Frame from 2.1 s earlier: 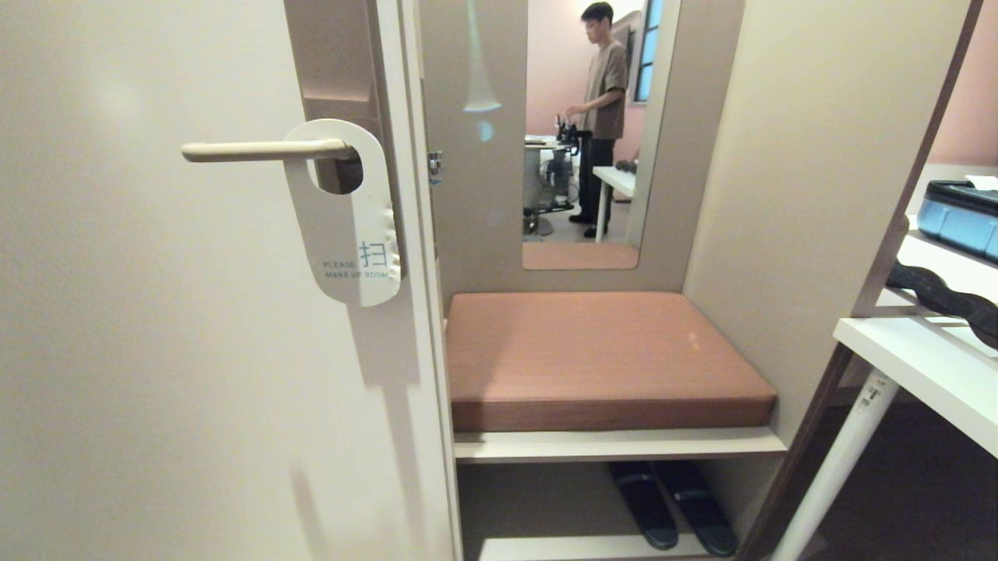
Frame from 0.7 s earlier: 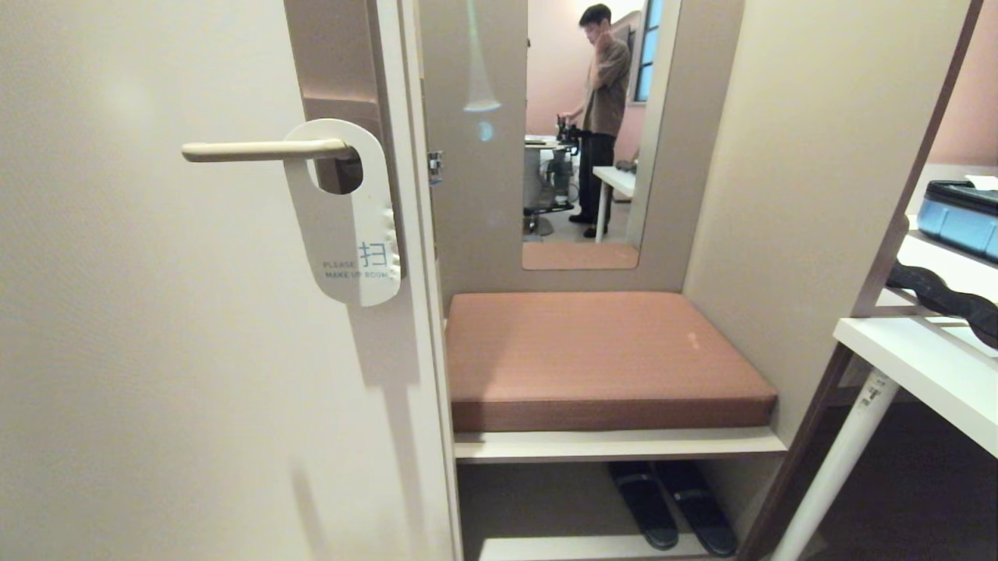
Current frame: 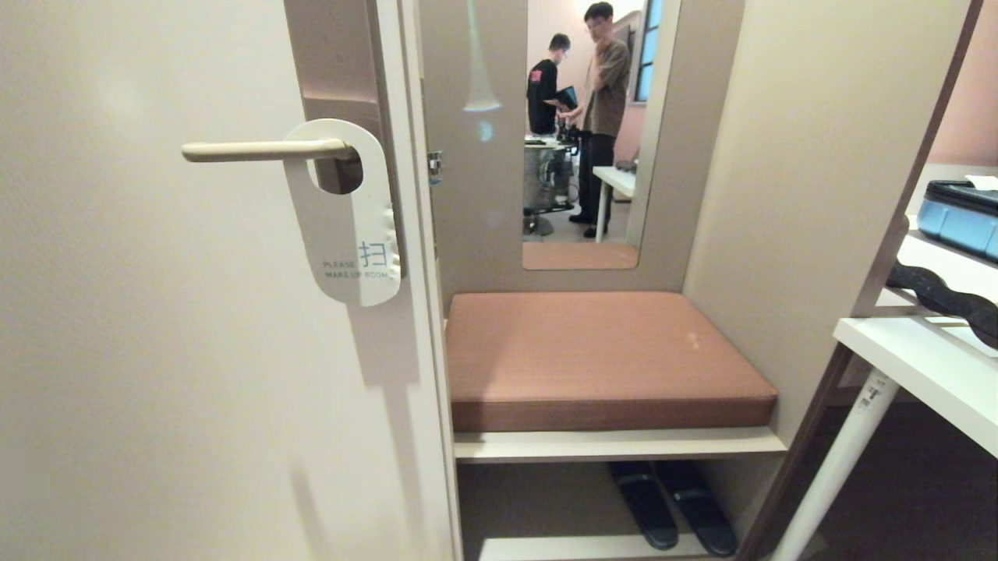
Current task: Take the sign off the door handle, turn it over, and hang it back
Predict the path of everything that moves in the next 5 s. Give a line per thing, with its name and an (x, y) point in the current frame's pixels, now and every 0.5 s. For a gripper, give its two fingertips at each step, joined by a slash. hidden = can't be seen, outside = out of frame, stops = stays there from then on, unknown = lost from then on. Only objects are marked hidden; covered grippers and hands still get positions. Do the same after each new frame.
white door hanger sign: (346, 212) (367, 212) (454, 212) (485, 212) (516, 212) stops

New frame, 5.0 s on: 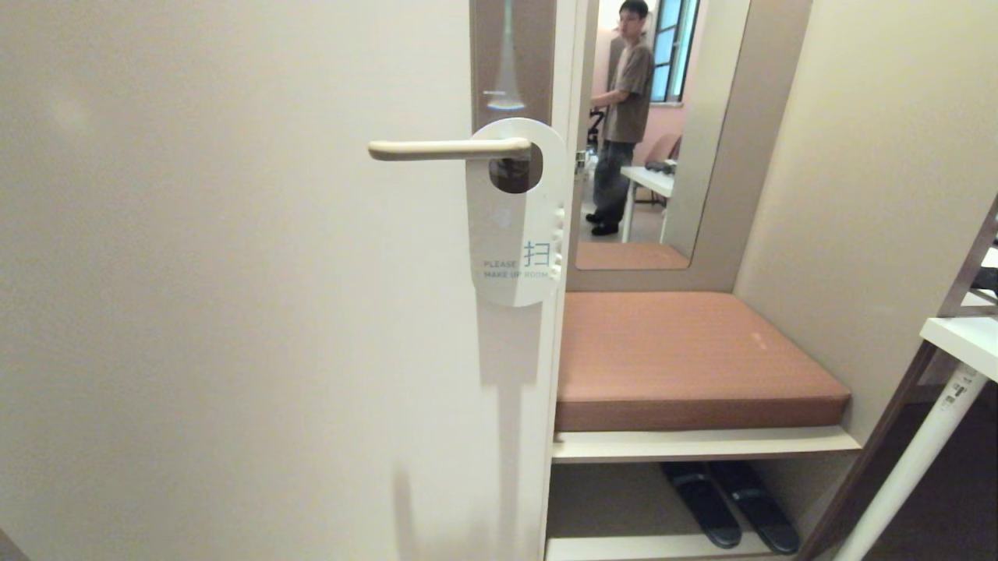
robot's right gripper: outside (945, 211)/(944, 210) (842, 192)/(842, 192) (789, 202)/(789, 201) (717, 213)/(717, 212) (675, 227)/(675, 226) (636, 236)/(636, 235) (623, 254)/(625, 219) (607, 264)/(609, 211) (594, 270)/(594, 206) (587, 277)/(587, 209)

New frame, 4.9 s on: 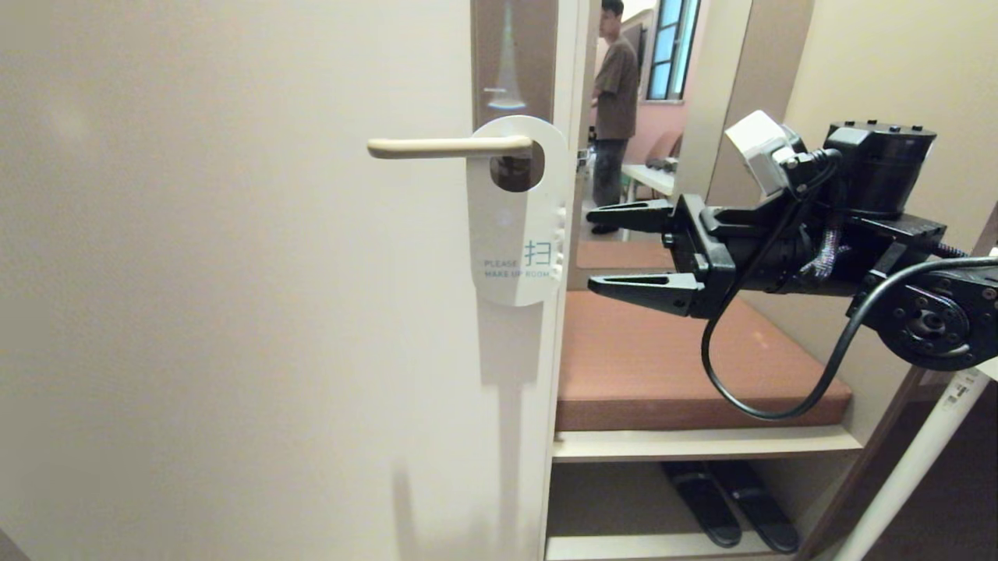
white door hanger sign: (516, 212) (516, 212) (516, 212) (516, 212) (516, 212) (516, 212) (516, 212) (516, 212) (494, 211) stops
robot's right gripper: (590, 274)/(590, 207) (579, 275)/(580, 207) (565, 270)/(568, 202) (550, 274)/(554, 204) (539, 273)/(543, 205) (524, 273)/(529, 204) (518, 278)/(523, 206) (518, 265)/(521, 219) (520, 240)/(520, 239) stops

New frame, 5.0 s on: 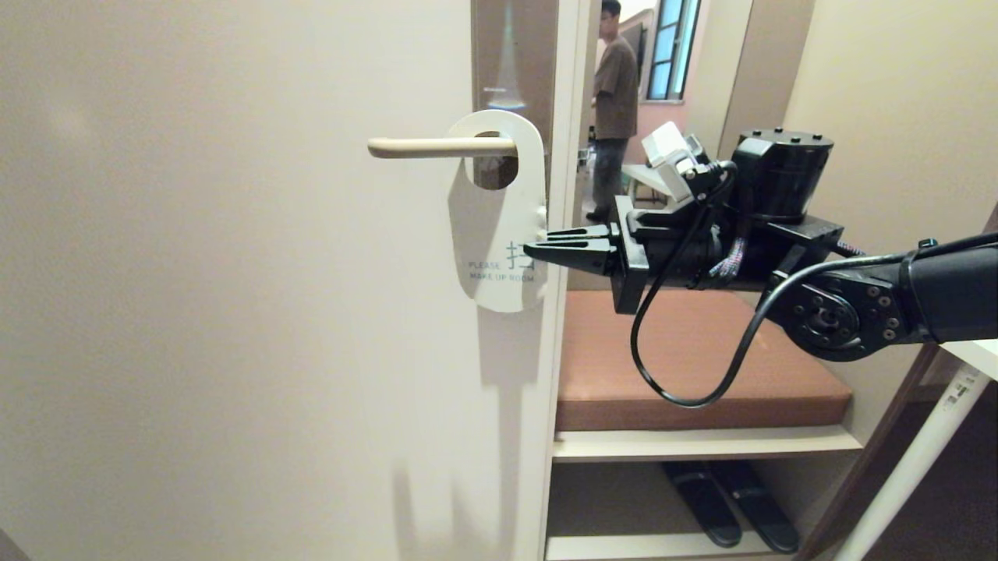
robot's right gripper: (526, 239)/(526, 235) (524, 262)/(531, 219) (529, 272)/(540, 213) (522, 258)/(547, 200) (503, 264)/(532, 199) (497, 252)/(541, 192) (488, 247)/(540, 189) (481, 245)/(532, 190) (512, 211)/(513, 209) stops

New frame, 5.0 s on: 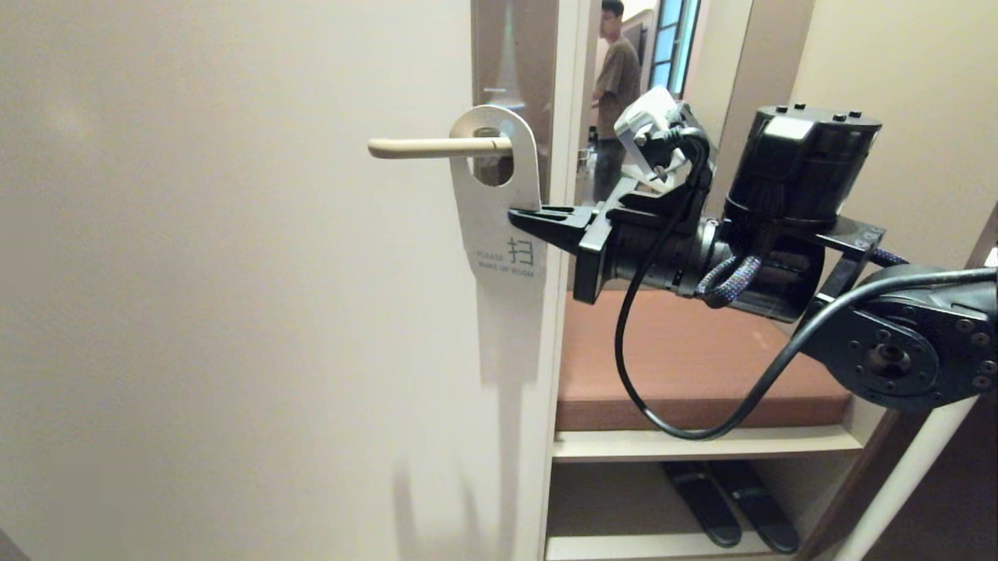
white door hanger sign: (497, 203) (476, 192) (463, 199) (463, 200) (466, 199) (470, 203) (458, 201) (440, 191) (426, 190) (409, 190) (389, 194)
robot's right gripper: (511, 204)/(512, 203) (488, 189)/(489, 188) (469, 195)/(470, 194) (473, 190)/(475, 189) (470, 175)/(472, 175) (481, 184)/(483, 184) (463, 183)/(465, 183) (448, 176)/(450, 176) (432, 164)/(434, 164) (411, 164)/(413, 164) (390, 164)/(392, 164)

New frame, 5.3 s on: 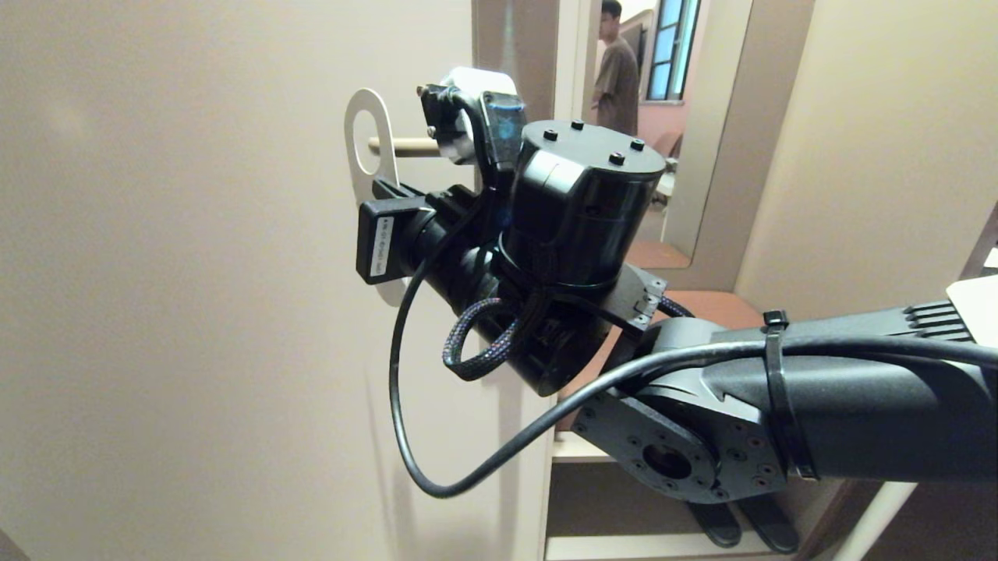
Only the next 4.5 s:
white door hanger sign: (377, 196) (358, 202) (378, 224) (439, 248) (564, 283) (706, 304) (804, 347) (856, 420) (918, 506) (973, 554)
robot's right gripper: (377, 171)/(379, 171) (356, 174)/(359, 174) (372, 200)/(374, 199) (435, 224)/(437, 224) (556, 248)/(558, 246) (725, 289)/(727, 287) (823, 328)/(824, 325) (869, 379)/(870, 377) (939, 491)/(941, 490) outside

